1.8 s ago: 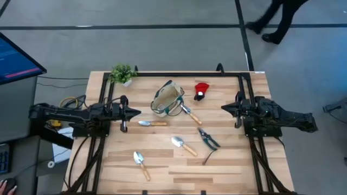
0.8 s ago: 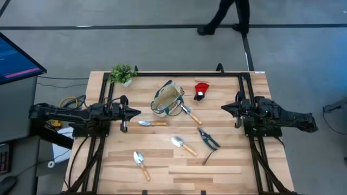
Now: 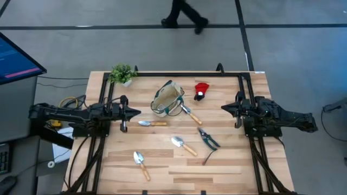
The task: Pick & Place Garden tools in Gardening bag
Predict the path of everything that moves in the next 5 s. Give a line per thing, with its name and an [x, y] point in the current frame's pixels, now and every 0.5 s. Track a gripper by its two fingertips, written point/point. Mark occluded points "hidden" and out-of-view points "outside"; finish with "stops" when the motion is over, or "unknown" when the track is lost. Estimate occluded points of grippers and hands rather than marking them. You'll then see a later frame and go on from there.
robot's left gripper: [141, 112]/[141, 112] [141, 112]/[141, 112] [141, 111]/[141, 112] [140, 107]/[140, 107] [140, 107]/[140, 107] [140, 107]/[140, 107] [140, 107]/[140, 107] [140, 107]/[140, 107] [142, 100]/[142, 100] stops
robot's right gripper: [221, 107]/[221, 107] [221, 107]/[221, 107] [221, 106]/[221, 106] [221, 106]/[221, 106] [222, 104]/[222, 104] [221, 106]/[221, 106] [222, 104]/[222, 104] [215, 103]/[215, 103] [212, 104]/[212, 104] stops

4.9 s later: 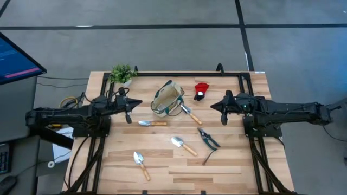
robot's right gripper: [211, 106]/[211, 106] [211, 106]/[211, 106] [211, 110]/[211, 110] [211, 119]/[211, 119] [215, 132]/[215, 132] [211, 129]/[211, 129] [214, 140]/[215, 138] [214, 144]/[217, 140] [213, 143]/[216, 140] stops

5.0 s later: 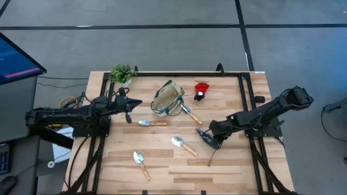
dark green pruning shears: [208, 139] [204, 132] [198, 120] [186, 100] [171, 89] [168, 88] [167, 81] [165, 82] [166, 88] [167, 95] [167, 101]
robot's left gripper: [142, 101]/[142, 101] [142, 101]/[142, 101] [142, 101]/[142, 101] [141, 98]/[141, 99] [140, 94]/[140, 94] stops
robot's right gripper: [213, 141]/[214, 141] [210, 138]/[210, 137] [201, 119]/[201, 118] [192, 98]/[192, 97] [177, 87]/[177, 86] [175, 82]/[175, 81] [172, 77]/[172, 76] [170, 77]/[170, 76] [172, 86]/[172, 85] [175, 90]/[175, 89] [173, 97]/[173, 96]

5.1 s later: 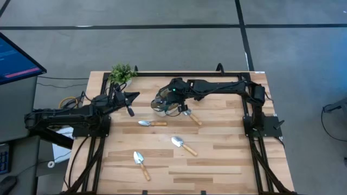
robot's right gripper: [173, 97]/[173, 96] [174, 98]/[173, 92] [172, 92]/[171, 86] [178, 89]/[177, 84] [182, 87]/[182, 87] [188, 88]/[188, 88] [191, 92]/[191, 92] [199, 92]/[199, 92] [203, 93]/[203, 93] [202, 101]/[203, 97] [201, 99]/[205, 92]

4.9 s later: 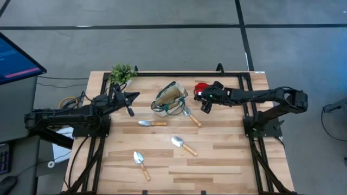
red and black gloves: [201, 91] [201, 91] [201, 91] [201, 91] [201, 91] [198, 90] [190, 87] [182, 86] [173, 90] [173, 94] [173, 95]
robot's right gripper: [201, 99]/[205, 92] [201, 99]/[205, 93] [202, 99]/[206, 93] [200, 96]/[202, 92] [201, 95]/[201, 94] [202, 89]/[202, 89] [202, 76]/[202, 76] [188, 80]/[188, 80] [180, 85]/[180, 85] [177, 90]/[177, 90] [176, 93]/[176, 93]

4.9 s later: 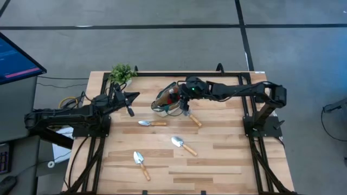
robot's right gripper: [176, 94]/[176, 94] [177, 92]/[178, 87] [189, 89]/[191, 85] [197, 90]/[197, 90] [200, 95]/[200, 95] [201, 106]/[201, 106] [203, 112]/[203, 112] [195, 111]/[195, 111] [190, 108]/[190, 108] [187, 108]/[188, 107] [188, 110]/[190, 108]

